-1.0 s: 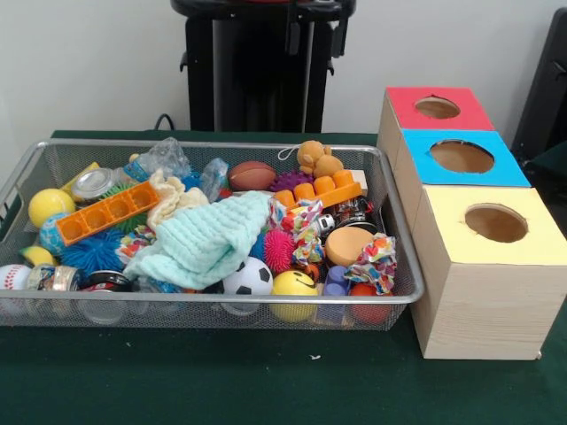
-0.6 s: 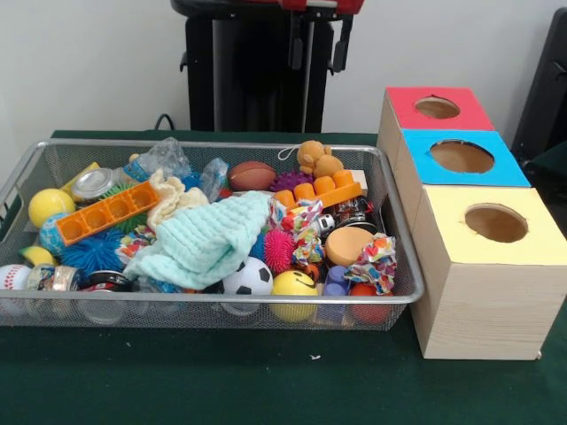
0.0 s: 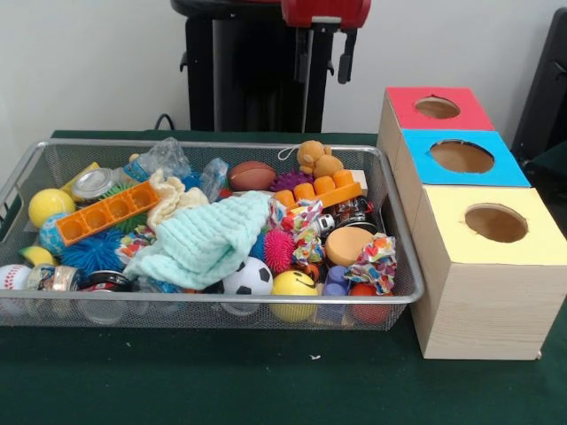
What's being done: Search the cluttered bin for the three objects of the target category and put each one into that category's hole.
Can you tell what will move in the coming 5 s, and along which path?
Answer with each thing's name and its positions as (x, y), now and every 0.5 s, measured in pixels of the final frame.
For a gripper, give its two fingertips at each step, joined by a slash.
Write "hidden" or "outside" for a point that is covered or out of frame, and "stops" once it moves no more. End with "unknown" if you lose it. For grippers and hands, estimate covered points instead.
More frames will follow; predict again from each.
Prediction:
gripper: (334, 79)/(303, 79) (336, 87)/(307, 88) (344, 97)/(316, 101) (348, 116)/(322, 121) (351, 126)/(326, 132) (347, 127)/(322, 133) (335, 131)/(310, 136) (331, 148)/(307, 153) (328, 157)/(303, 162) (323, 158)/(299, 162) (321, 154)/(296, 159)

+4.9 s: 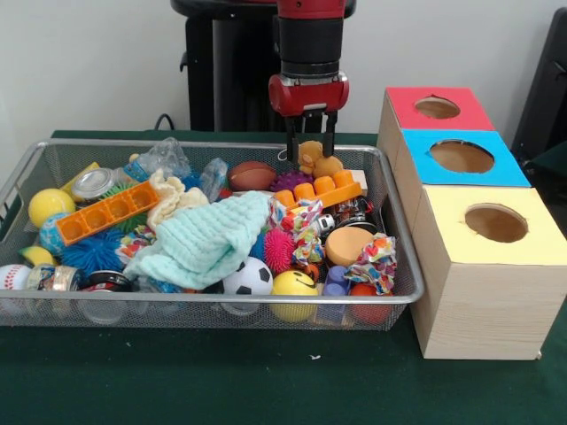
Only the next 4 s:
small brown teddy bear: (319, 160) (319, 160) (319, 160) (319, 160) (319, 160) (317, 162) (313, 163) (307, 166) (304, 168)
gripper: (321, 154)/(296, 159) (313, 154)/(287, 158) (311, 150)/(285, 154) (329, 146)/(302, 151) (350, 146)/(326, 152) (350, 151)/(326, 157) (344, 154)/(320, 160) (338, 157)/(314, 162) (330, 165)/(306, 169)

